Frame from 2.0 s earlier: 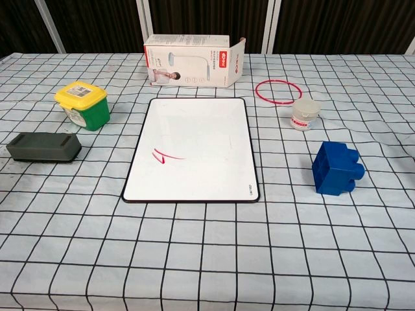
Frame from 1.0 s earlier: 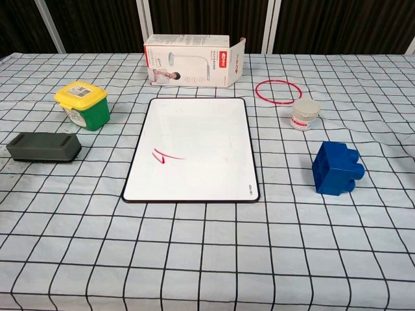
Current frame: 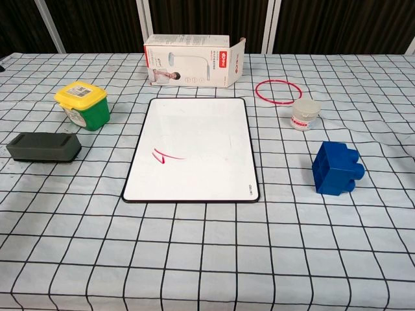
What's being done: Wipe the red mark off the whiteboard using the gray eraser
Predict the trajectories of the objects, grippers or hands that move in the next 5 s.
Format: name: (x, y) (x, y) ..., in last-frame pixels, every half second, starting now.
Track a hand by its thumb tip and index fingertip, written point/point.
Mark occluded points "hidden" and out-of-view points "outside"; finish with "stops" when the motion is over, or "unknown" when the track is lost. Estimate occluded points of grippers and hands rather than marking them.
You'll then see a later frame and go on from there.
gray eraser: (44, 147) (44, 147) (44, 147) (44, 147) (45, 147) (47, 147) (47, 147) (56, 137) (79, 121) (143, 111) (166, 126)
left robot hand: (0, 110)/(4, 70) (0, 128)/(36, 83) (4, 148)/(41, 108) (18, 151)/(51, 117) (25, 155)/(57, 123) (30, 158)/(62, 129) (31, 159)/(56, 133) (40, 148)/(64, 122) (61, 133)/(89, 104) (124, 123)/(149, 97) (144, 136)/(171, 114)

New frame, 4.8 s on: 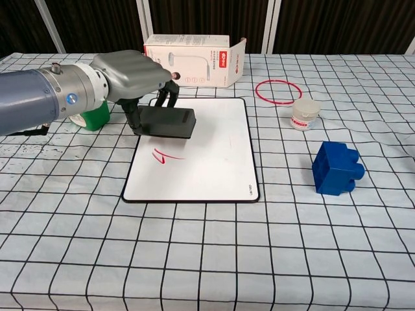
gray eraser: (165, 122) (168, 133) (167, 144) (167, 155) (177, 152) (189, 139) (181, 136) (145, 117) (70, 117) (18, 132) (44, 152)
left robot hand: (142, 132)/(169, 109) (147, 142)/(173, 121) (145, 153)/(173, 131) (144, 164)/(175, 142) (155, 162)/(185, 139) (168, 151)/(195, 126) (160, 146)/(186, 122) (122, 128)/(152, 102) (46, 130)/(79, 101) (0, 144)/(25, 117) (27, 163)/(53, 137)

